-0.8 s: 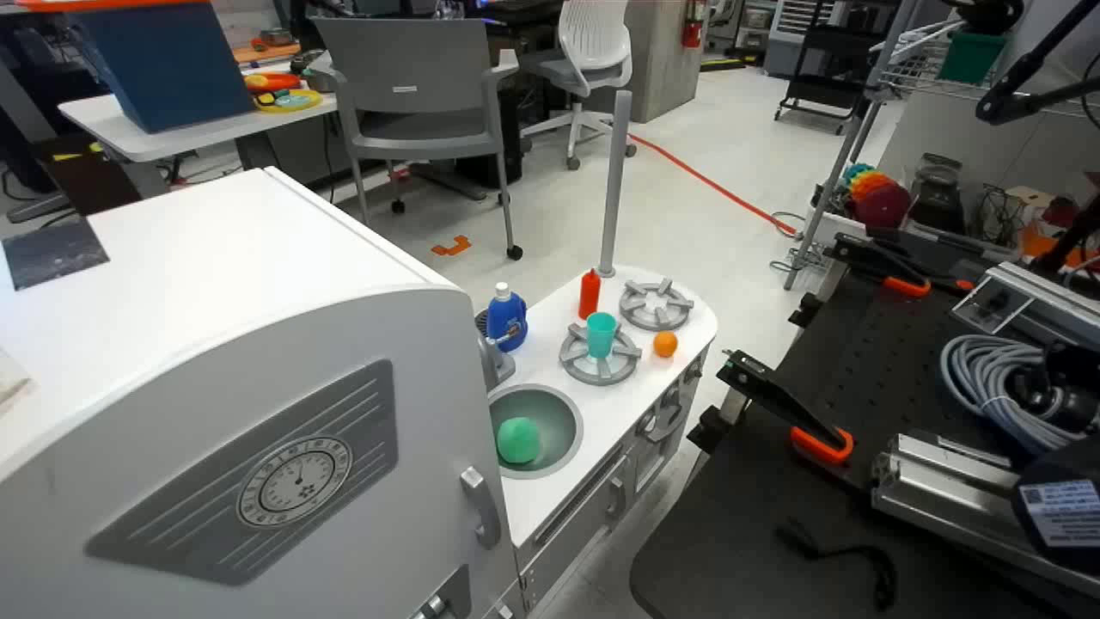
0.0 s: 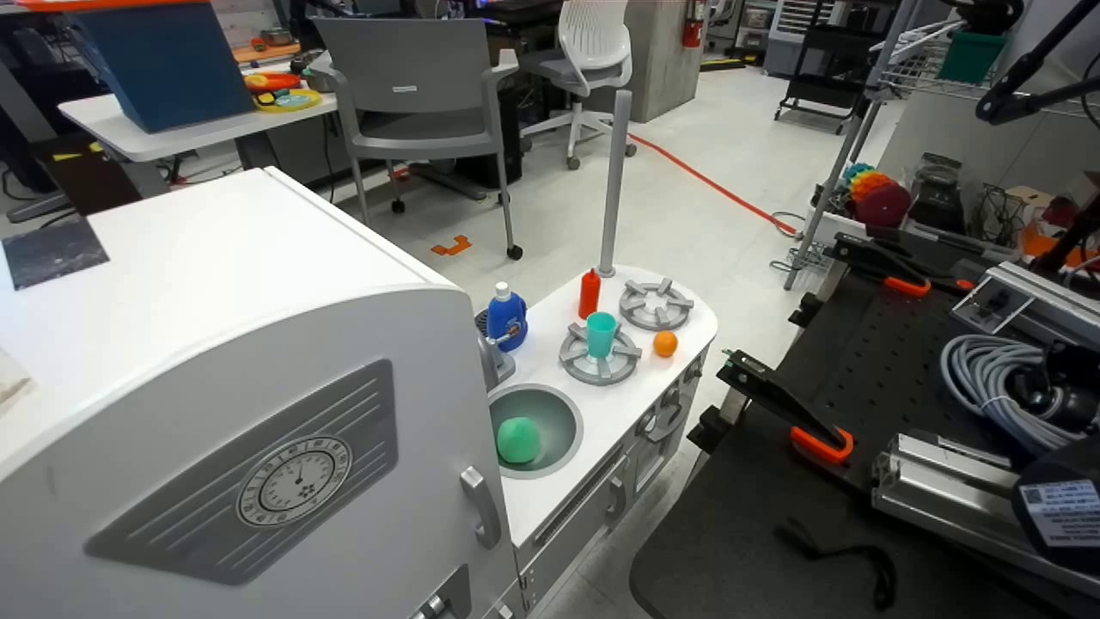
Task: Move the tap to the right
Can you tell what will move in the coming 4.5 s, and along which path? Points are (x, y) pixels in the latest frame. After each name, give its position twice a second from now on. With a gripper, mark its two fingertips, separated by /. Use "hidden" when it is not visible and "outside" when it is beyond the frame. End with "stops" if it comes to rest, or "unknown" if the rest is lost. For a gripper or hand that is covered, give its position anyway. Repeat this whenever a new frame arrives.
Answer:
gripper: outside (799, 9)/(757, 12) (652, 155)/(599, 180) (589, 235)/(542, 271) (528, 282)/(487, 325) (490, 334)/(452, 378) (506, 345)/(471, 388) (517, 326)/(485, 366) (549, 292)/(513, 321) (582, 260)/(546, 284)

